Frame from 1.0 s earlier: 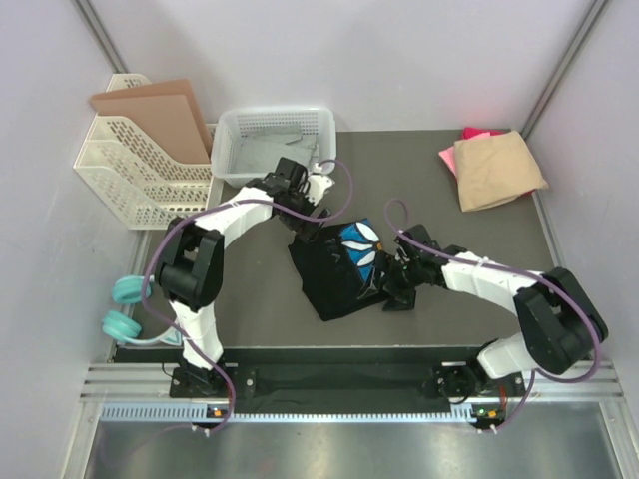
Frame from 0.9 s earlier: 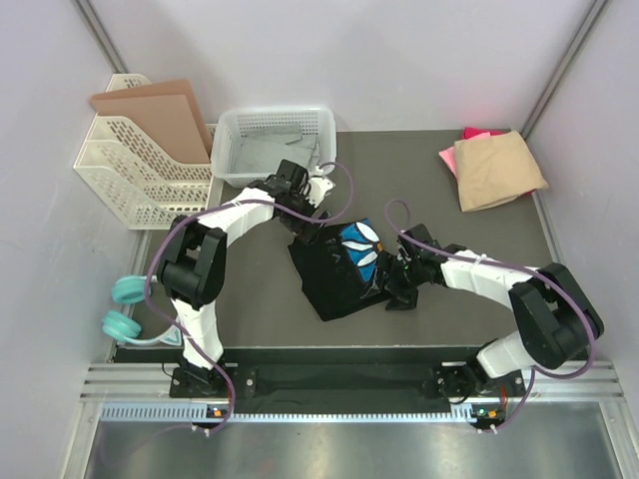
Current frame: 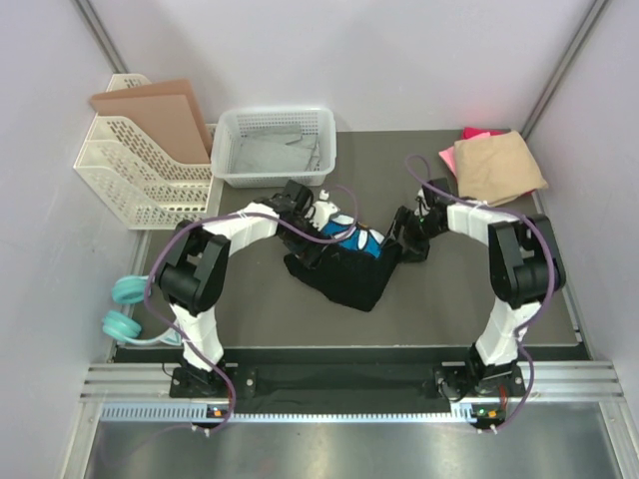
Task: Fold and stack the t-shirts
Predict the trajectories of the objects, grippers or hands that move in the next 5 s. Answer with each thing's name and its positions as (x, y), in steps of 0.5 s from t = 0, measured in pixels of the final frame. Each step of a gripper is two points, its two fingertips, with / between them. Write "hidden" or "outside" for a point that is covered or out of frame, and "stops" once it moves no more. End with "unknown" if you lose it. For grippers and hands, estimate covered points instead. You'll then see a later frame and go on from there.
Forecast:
black t-shirt with blue daisy print: (346, 263) (357, 256) (362, 255) (361, 258) (361, 258) (361, 258) (359, 259) (350, 260) (357, 249) (429, 180) (419, 179)
robot's left gripper: (299, 246)/(318, 266) (313, 263)/(329, 284) (345, 289)/(356, 310) (329, 225)/(345, 247) (333, 238)/(349, 258) (331, 241)/(347, 261) (328, 243)/(344, 264) (324, 246)/(340, 267) (307, 233)/(326, 254) (241, 221)/(267, 243) (236, 238)/(262, 257)
robot's right gripper: (380, 248)/(398, 261) (369, 210)/(385, 221) (348, 201)/(367, 213) (407, 172)/(430, 189) (403, 251)/(425, 270) (396, 246)/(414, 264) (373, 240)/(389, 255) (362, 246)/(369, 253) (370, 239)/(377, 246) (442, 146)/(448, 155) (427, 143)/(431, 152)

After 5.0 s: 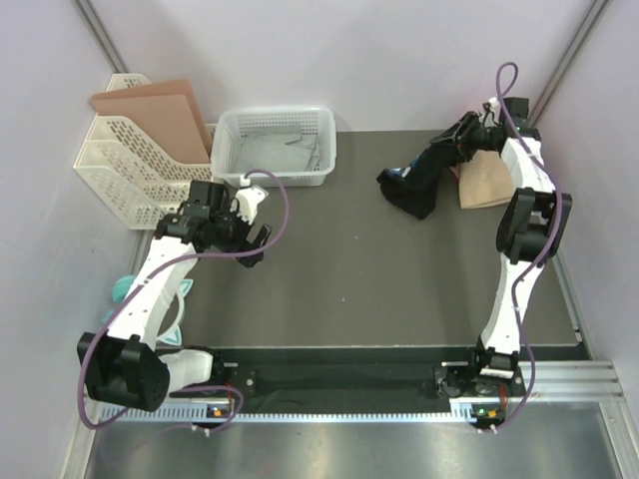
black t-shirt with blue daisy print: (420, 180) (394, 158) (455, 133) (483, 136) (488, 157) (492, 171) (495, 178) stops
robot's left gripper: (236, 238)/(262, 257) (239, 248)/(264, 266) (238, 258)/(263, 276) (237, 258)/(263, 275) (237, 260)/(262, 278) (240, 262)/(265, 279) (242, 262)/(266, 279) (242, 249)/(267, 265) (238, 246)/(264, 263) (234, 245)/(261, 262) (225, 231)/(256, 247)
robot's right gripper: (427, 143)/(431, 152) (409, 119)/(411, 129) (501, 83)/(497, 94) (515, 92)/(510, 102) (509, 142)/(511, 153) (515, 182)/(530, 210) (531, 168)/(551, 199) (481, 131)/(497, 156) (481, 137)/(493, 161) (482, 127)/(497, 150) (405, 117)/(436, 118)

